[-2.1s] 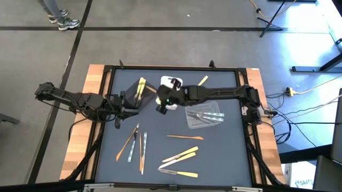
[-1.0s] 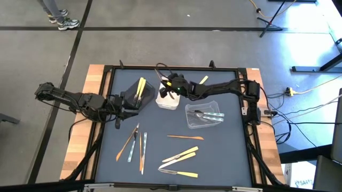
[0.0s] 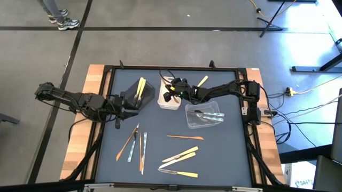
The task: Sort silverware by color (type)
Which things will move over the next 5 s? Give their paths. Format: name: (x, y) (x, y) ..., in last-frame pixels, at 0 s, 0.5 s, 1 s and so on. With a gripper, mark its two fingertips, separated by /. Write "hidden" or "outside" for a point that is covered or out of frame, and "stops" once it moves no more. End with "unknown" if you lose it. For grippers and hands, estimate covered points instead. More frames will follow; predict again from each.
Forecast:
robot's left gripper: (139, 109)/(139, 114) (139, 109)/(139, 114) (139, 110)/(139, 114) (138, 116)/(137, 119) (127, 129)/(129, 130) (126, 134)/(129, 135) (128, 136)/(130, 138) stops

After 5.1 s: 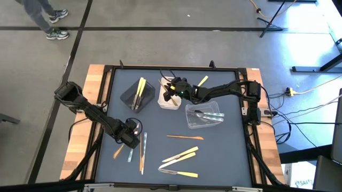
wooden knife: (125, 143) (124, 143) (126, 142) (141, 132) (152, 116) (163, 101) (169, 91) stops
robot's left gripper: (129, 137)/(131, 138) (129, 137)/(130, 137) (130, 138)/(130, 138) (150, 124)/(150, 125) (161, 99)/(162, 99) (166, 85)/(166, 85) (167, 83)/(167, 83) (167, 87)/(168, 87) stops
robot's right gripper: (165, 85)/(167, 84) (162, 83)/(164, 81) (171, 82)/(173, 79) (176, 84)/(178, 82) (176, 86)/(177, 84) (179, 86)/(180, 83) stops

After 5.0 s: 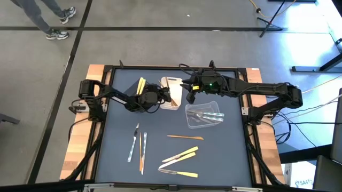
robot's left gripper: (168, 88)/(170, 88) (167, 88)/(170, 88) (169, 86)/(171, 87) (173, 88)/(175, 91) (167, 92)/(168, 95) (162, 95)/(162, 98) (161, 95)/(162, 98) (162, 98)/(162, 101) stops
robot's right gripper: (181, 84)/(182, 82) (181, 84)/(182, 82) (182, 83)/(183, 81) (187, 75)/(189, 73) (195, 66)/(198, 65) (201, 60)/(203, 60) (201, 61)/(204, 61) (205, 68)/(207, 69) (202, 74)/(204, 75) (202, 81)/(204, 82) (200, 84)/(202, 86)

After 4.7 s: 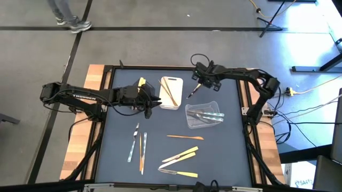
yellow-handled knife: (197, 87) (197, 87) (197, 87) (198, 87) (199, 87) (199, 87) (199, 87) (194, 82) (190, 77) (180, 73) (173, 74)
robot's left gripper: (161, 100)/(162, 103) (161, 100)/(162, 103) (161, 100)/(162, 103) (161, 100)/(162, 103) (161, 100)/(162, 103) (160, 100)/(161, 103) (157, 99)/(158, 102) (150, 97)/(151, 100) (141, 95)/(141, 98) (137, 90)/(137, 93) (140, 87)/(141, 89)
robot's right gripper: (202, 83)/(204, 84) (198, 83)/(200, 85) (198, 84)/(200, 85) (198, 86)/(200, 88) (199, 87)/(200, 88) (199, 88)/(200, 88) (200, 86)/(200, 86) (195, 79)/(195, 79) (191, 75)/(192, 75) (181, 65)/(181, 65) (170, 75)/(170, 75)

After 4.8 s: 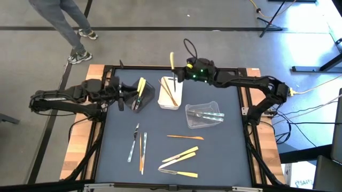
yellow-handled knife: (173, 71) (172, 79) (171, 86) (169, 94) (168, 95) (167, 95) (166, 97) (164, 102) (164, 102) (164, 102) (161, 101)
robot's left gripper: (138, 89)/(139, 92) (145, 85)/(146, 87) (159, 85)/(160, 86) (165, 88)/(167, 90) (165, 88)/(167, 90) (165, 88)/(167, 90) (165, 88)/(167, 90) (165, 89)/(167, 90) (166, 89)/(166, 90) stops
robot's right gripper: (173, 70)/(173, 70) (169, 79)/(169, 79) (168, 87)/(168, 87) (170, 93)/(170, 93) (169, 96)/(170, 96) (169, 98)/(169, 98) (169, 99)/(169, 99) (166, 103)/(166, 102) (166, 102)/(166, 102) (165, 103)/(167, 102) (165, 109)/(167, 106)

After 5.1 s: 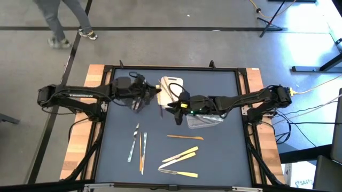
yellow-handled knife: (160, 101) (142, 84) (136, 86) (132, 90) (132, 92) (132, 92) (134, 92) stops
robot's left gripper: (161, 89)/(161, 90) (145, 72)/(146, 73) (138, 72)/(139, 73) (135, 79)/(136, 80) (135, 81)/(136, 82) (133, 79)/(135, 81) (133, 79)/(136, 81) (133, 79)/(136, 81) (135, 80)/(138, 82) (141, 81)/(143, 84) (147, 97)/(147, 103)
robot's right gripper: (166, 108)/(168, 105) (167, 108)/(169, 105) (167, 108)/(169, 105) (167, 108)/(169, 104) (167, 108)/(169, 104) (167, 108)/(169, 104) (167, 108)/(169, 104) (169, 109)/(170, 105) (169, 121)/(170, 117) (171, 130)/(171, 125) (170, 130)/(171, 125)

